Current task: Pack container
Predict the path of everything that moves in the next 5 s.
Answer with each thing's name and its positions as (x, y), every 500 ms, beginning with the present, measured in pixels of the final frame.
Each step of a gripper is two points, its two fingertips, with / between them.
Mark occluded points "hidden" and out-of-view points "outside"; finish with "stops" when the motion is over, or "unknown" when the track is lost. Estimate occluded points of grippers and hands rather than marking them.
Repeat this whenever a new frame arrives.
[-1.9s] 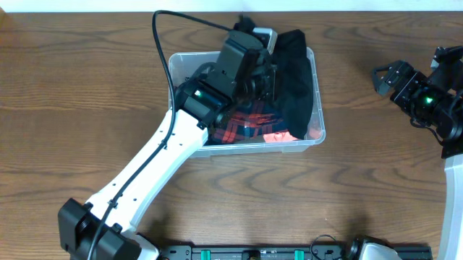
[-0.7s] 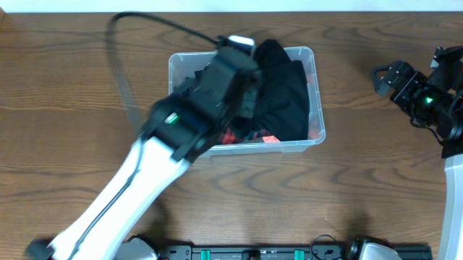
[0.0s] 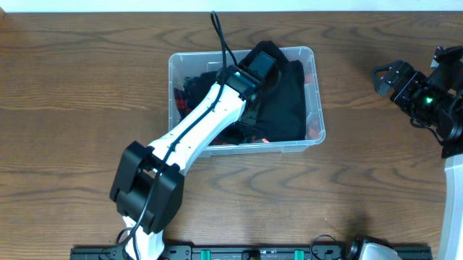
robot's left gripper: (235, 105)/(248, 109) (263, 50)/(279, 56) (267, 73)/(279, 78) (243, 79)/(259, 86) (215, 93)/(230, 97) (185, 83)/(215, 89) (125, 106)/(177, 114) (102, 122)/(158, 129) (85, 132)/(139, 134) (109, 154)/(155, 155) (116, 161)/(159, 162)

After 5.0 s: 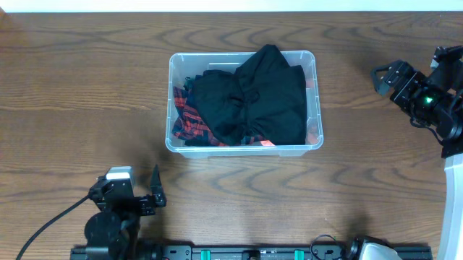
robot's left gripper: (116, 161)/(159, 162) (128, 165)/(166, 166) (129, 166)/(167, 168) stops
robot's right gripper: (373, 70)/(400, 93) (373, 70)/(400, 93) (373, 70)/(400, 93) (373, 70)/(400, 93) (373, 70)/(400, 93) (377, 66)/(420, 78) (354, 130)/(401, 123) (342, 155)/(385, 150) (336, 158)/(375, 156) stops

